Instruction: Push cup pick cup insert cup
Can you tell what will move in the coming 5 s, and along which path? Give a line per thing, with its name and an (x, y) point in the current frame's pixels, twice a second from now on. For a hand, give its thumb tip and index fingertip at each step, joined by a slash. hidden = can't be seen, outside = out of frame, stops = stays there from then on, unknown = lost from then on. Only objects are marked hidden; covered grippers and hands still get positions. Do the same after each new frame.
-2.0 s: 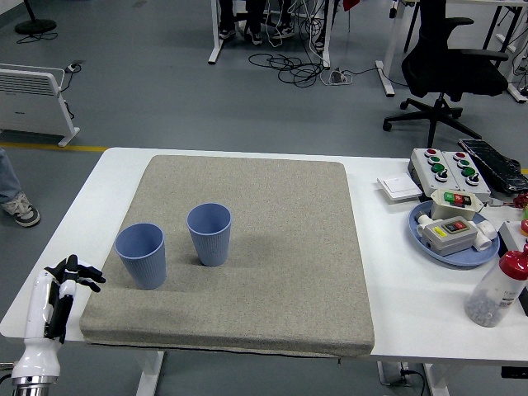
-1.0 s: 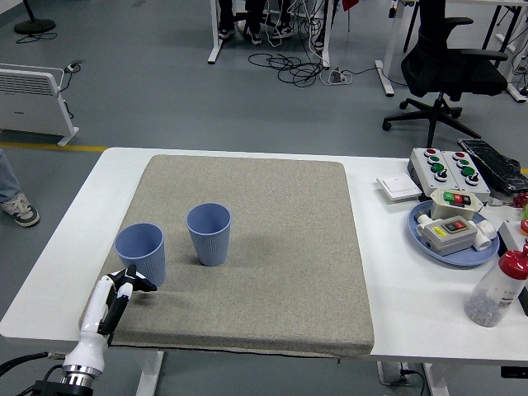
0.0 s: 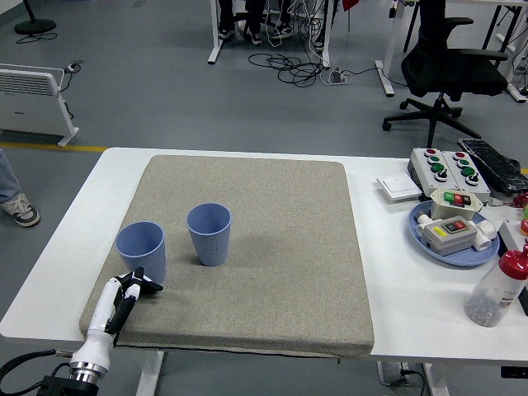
blue ribbed cup: (143, 253) (146, 245) (150, 238) (153, 229) (153, 220) (153, 215) stops
white and black robot hand: (140, 269)/(161, 288) (142, 257)/(162, 271) (151, 250)/(170, 265) (160, 235)/(178, 250) (162, 224)/(178, 239) (159, 219)/(175, 234) (145, 209)/(162, 224) (152, 182)/(159, 186) (200, 178)/(191, 159) (225, 227)/(222, 182) (223, 247)/(228, 198)

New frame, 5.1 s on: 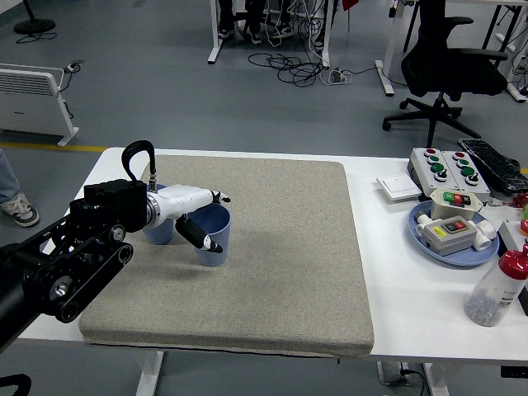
blue ribbed cup: (210, 233) (208, 233) (187, 194) (157, 143) (146, 150) (146, 166) (143, 174) (147, 190) (151, 204) stops
white and black robot hand: (221, 250)/(229, 200) (210, 247)/(225, 208) (191, 208)/(202, 166) (162, 156)/(170, 112) (151, 163)/(160, 119) (152, 177)/(160, 135) (148, 185)/(157, 143) (163, 179)/(156, 149) (167, 174)/(155, 131) (140, 84)/(129, 66) (77, 85)/(82, 84)

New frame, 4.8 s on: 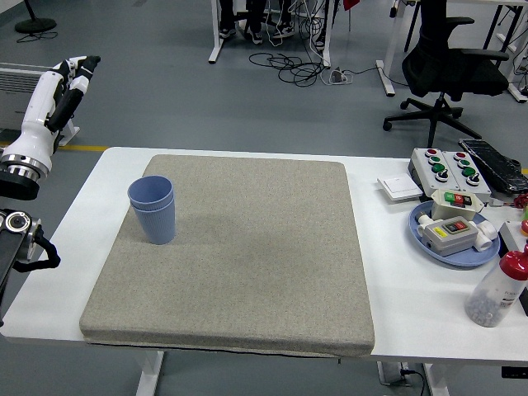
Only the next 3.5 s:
white and black robot hand: (97, 58)/(89, 59) (49, 127)/(72, 122) (45, 174)/(68, 166) (46, 186)/(66, 179) (51, 191)/(69, 184) (54, 192)/(72, 186) (56, 189)/(74, 182) (58, 187)/(74, 180)

